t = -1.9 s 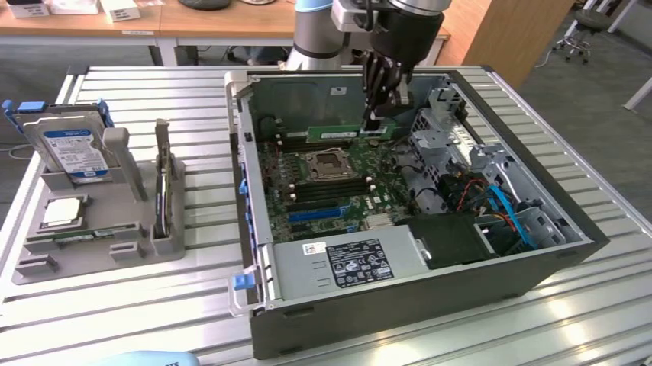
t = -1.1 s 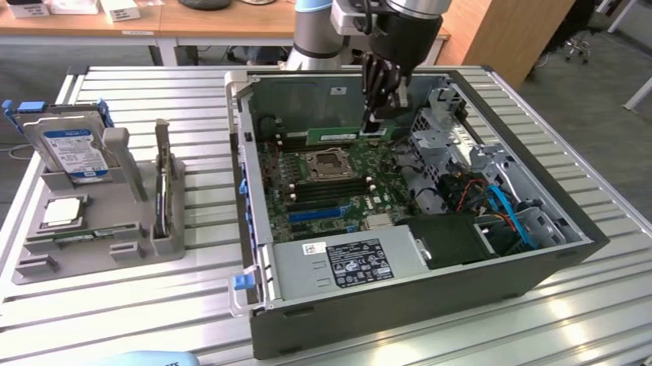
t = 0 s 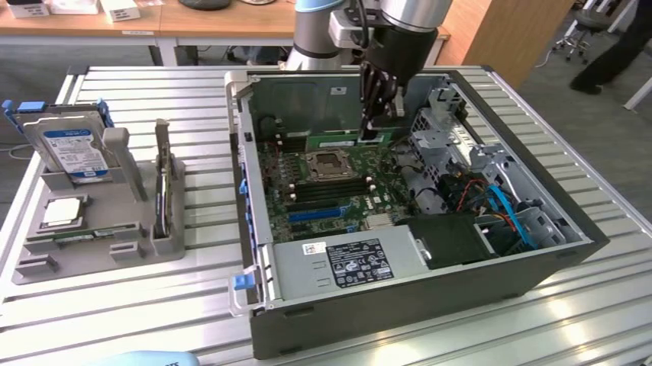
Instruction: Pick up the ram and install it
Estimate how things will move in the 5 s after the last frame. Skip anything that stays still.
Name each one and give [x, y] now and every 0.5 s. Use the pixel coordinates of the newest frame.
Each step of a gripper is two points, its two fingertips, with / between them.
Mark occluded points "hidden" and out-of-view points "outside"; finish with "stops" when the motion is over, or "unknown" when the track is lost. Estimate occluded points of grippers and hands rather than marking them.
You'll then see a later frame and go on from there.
green RAM stick: [348, 140] [348, 143] [347, 146] [347, 148] [346, 151] [345, 153] [345, 155] [344, 156] [344, 157] stops
black robot gripper: [370, 139]/[368, 135] [369, 142]/[367, 138] [368, 144]/[367, 140] [367, 146]/[366, 142] [366, 149]/[365, 145] [366, 152]/[365, 148] [365, 154]/[364, 150] [365, 155]/[364, 150] stops

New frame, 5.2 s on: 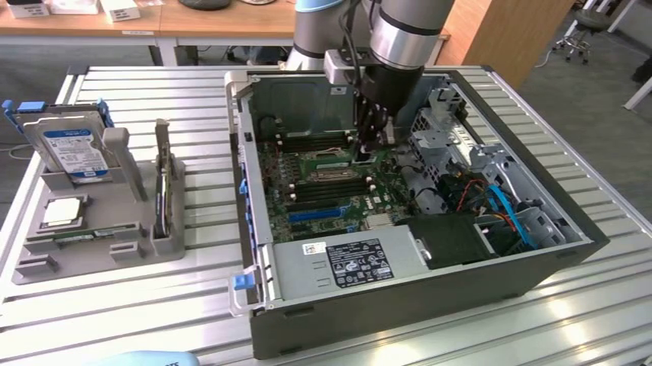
green RAM stick: [343, 162] [343, 164] [342, 166] [341, 168] [340, 170] stops
black robot gripper: [364, 161]/[363, 157] [363, 162]/[362, 158] [361, 164]/[360, 160] [360, 166]/[359, 162] [360, 168]/[359, 164] stops

